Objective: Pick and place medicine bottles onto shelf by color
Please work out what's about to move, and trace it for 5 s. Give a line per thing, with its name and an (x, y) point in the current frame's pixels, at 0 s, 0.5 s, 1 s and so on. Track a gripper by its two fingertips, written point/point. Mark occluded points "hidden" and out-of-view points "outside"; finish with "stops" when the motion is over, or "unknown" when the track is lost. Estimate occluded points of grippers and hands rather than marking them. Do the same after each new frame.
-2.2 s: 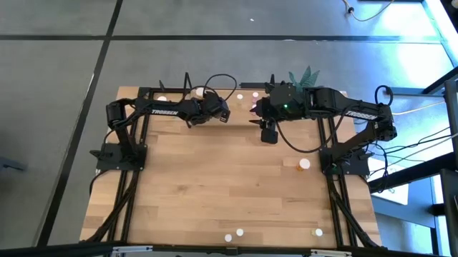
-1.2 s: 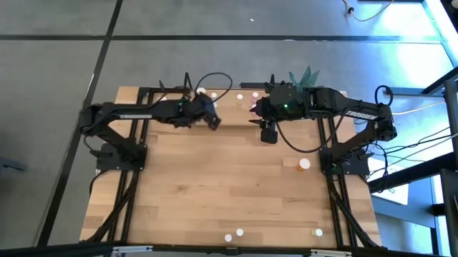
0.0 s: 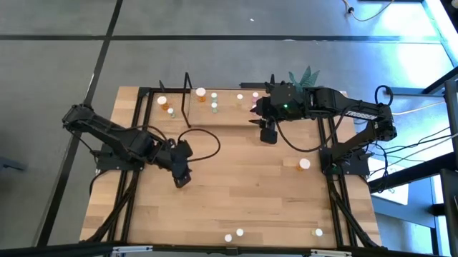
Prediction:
robot's left gripper: (188, 162)/(191, 171) (188, 161)/(193, 169) (199, 167)/(201, 177) (207, 182)/(208, 192) (203, 190)/(204, 200) (204, 188)/(205, 198) (205, 187)/(206, 198) (205, 187)/(205, 198) (204, 186)/(204, 197) (204, 186)/(204, 197) (202, 193)/(200, 204)
robot's right gripper: (249, 121)/(250, 112) (283, 151)/(281, 142) (291, 170)/(286, 161) (282, 176)/(277, 166) (274, 198)/(268, 189) (270, 203)/(266, 195) (268, 211)/(261, 202) (251, 227)/(242, 217) (246, 237)/(237, 228) stops

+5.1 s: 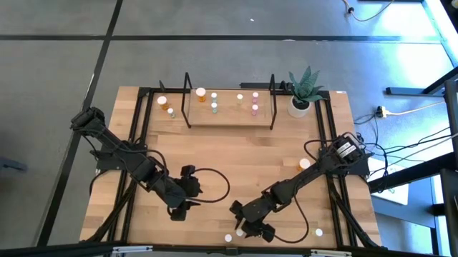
small yellow bottle with white cap: (240, 232) (240, 232) (240, 232) (240, 232) (239, 231) (233, 222) hidden hidden hidden hidden hidden
robot's left gripper: (202, 193)/(200, 204) (202, 193)/(200, 204) (202, 193)/(200, 204) (202, 193)/(200, 204) (202, 193)/(200, 204) (202, 193)/(200, 204) (202, 193)/(200, 204) (198, 190)/(197, 200) (189, 186)/(189, 197) (192, 180)/(193, 190) (199, 161)/(202, 171)
robot's right gripper: (245, 237)/(236, 230) (243, 238)/(234, 230) (242, 238)/(234, 231) (241, 238)/(234, 232) (240, 236)/(235, 233) (233, 228)/(230, 223) (218, 214)/(216, 208) (211, 199)/(209, 193) (205, 183)/(205, 176) (221, 153)/(223, 146) (241, 128)/(245, 123)

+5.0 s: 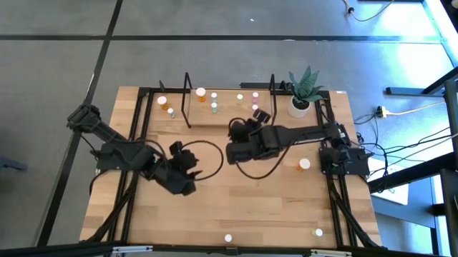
robot's left gripper: (199, 161)/(202, 171) (201, 147)/(205, 156) (201, 132)/(207, 139) (198, 123)/(206, 130) (193, 110)/(200, 117) (190, 104)/(198, 110) stops
robot's right gripper: (241, 128)/(245, 123) (265, 107)/(270, 102) (237, 120)/(240, 114) (238, 117)/(241, 112) (230, 111)/(233, 106) (236, 107)/(239, 104) stops

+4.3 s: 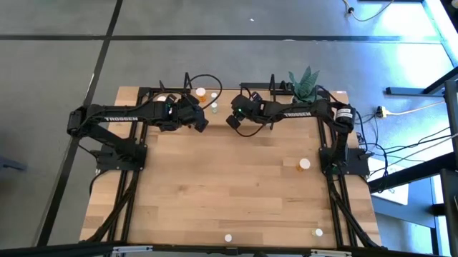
robot's left gripper: (191, 105)/(198, 110) (191, 105)/(198, 110) (191, 105)/(198, 110) (191, 105)/(198, 110) (191, 105)/(198, 111) (191, 105)/(198, 111) (190, 105)/(198, 111) (187, 112)/(193, 119) (189, 125)/(193, 133) (190, 146)/(193, 155) (181, 159)/(186, 166)
robot's right gripper: (235, 109)/(239, 105) (236, 107)/(240, 104) (235, 109)/(241, 103) (235, 108)/(242, 101) (234, 105)/(241, 99) (237, 105)/(243, 99) (237, 106)/(244, 99) (241, 115)/(245, 106) (257, 140)/(258, 129) (273, 154)/(274, 143) (283, 165)/(280, 154)

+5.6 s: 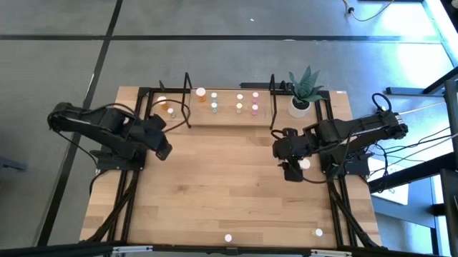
robot's left gripper: (165, 140)/(171, 146) (184, 149)/(187, 158) (200, 159)/(201, 169) (206, 158)/(206, 168) stops
robot's right gripper: (279, 167)/(278, 155) (293, 172)/(293, 161) (303, 166)/(304, 155) (303, 166)/(305, 156) (303, 166)/(304, 156) (299, 168)/(300, 158) (299, 168)/(301, 157) (301, 169)/(302, 154) (306, 173)/(307, 156) (305, 173)/(307, 157) (301, 170)/(305, 155)

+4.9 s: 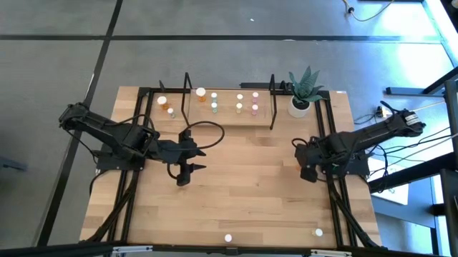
robot's left gripper: (206, 156)/(206, 166) (206, 156)/(206, 166) (206, 156)/(206, 166) (206, 156)/(206, 166) (206, 156)/(206, 166) (206, 156)/(206, 166) (206, 156)/(206, 166) (202, 142)/(205, 152) stops
robot's right gripper: (302, 170)/(306, 155) (299, 171)/(304, 157) (301, 170)/(305, 159) (301, 168)/(304, 161) (285, 166)/(289, 158) (256, 169)/(256, 160) (245, 172)/(243, 163) (241, 173)/(240, 164) stops

